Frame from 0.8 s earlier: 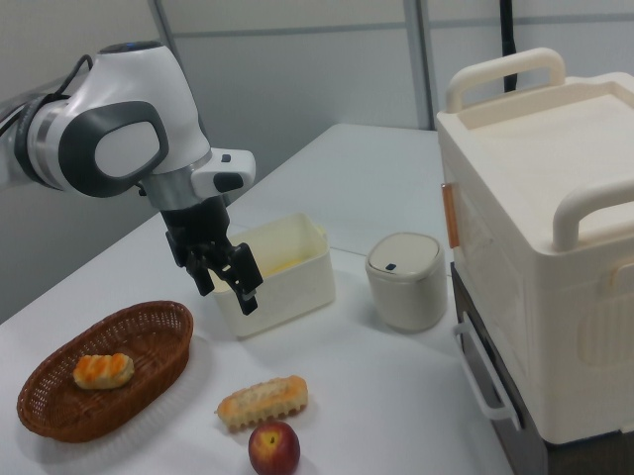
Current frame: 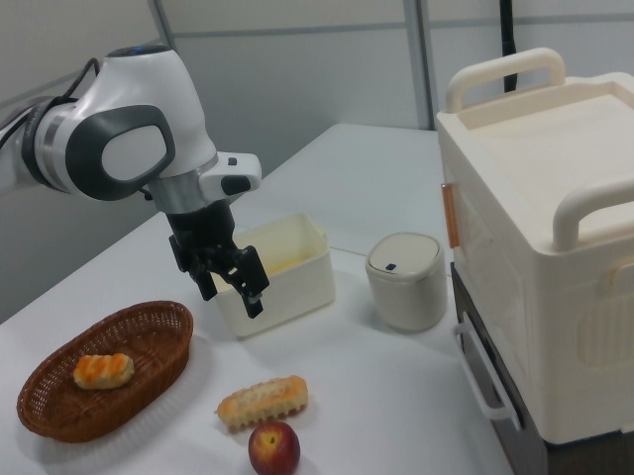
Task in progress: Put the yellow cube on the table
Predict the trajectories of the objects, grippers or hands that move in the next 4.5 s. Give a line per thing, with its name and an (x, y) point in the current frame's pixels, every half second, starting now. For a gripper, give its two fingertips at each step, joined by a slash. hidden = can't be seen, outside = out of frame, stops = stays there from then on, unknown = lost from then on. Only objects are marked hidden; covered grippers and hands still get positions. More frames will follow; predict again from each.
gripper: (257, 315)/(215, 300) (266, 328)/(222, 314) (304, 359)/(256, 342) (391, 448)/(319, 433) outside outside outside outside (388, 436)/(346, 434) (370, 400)/(313, 394)

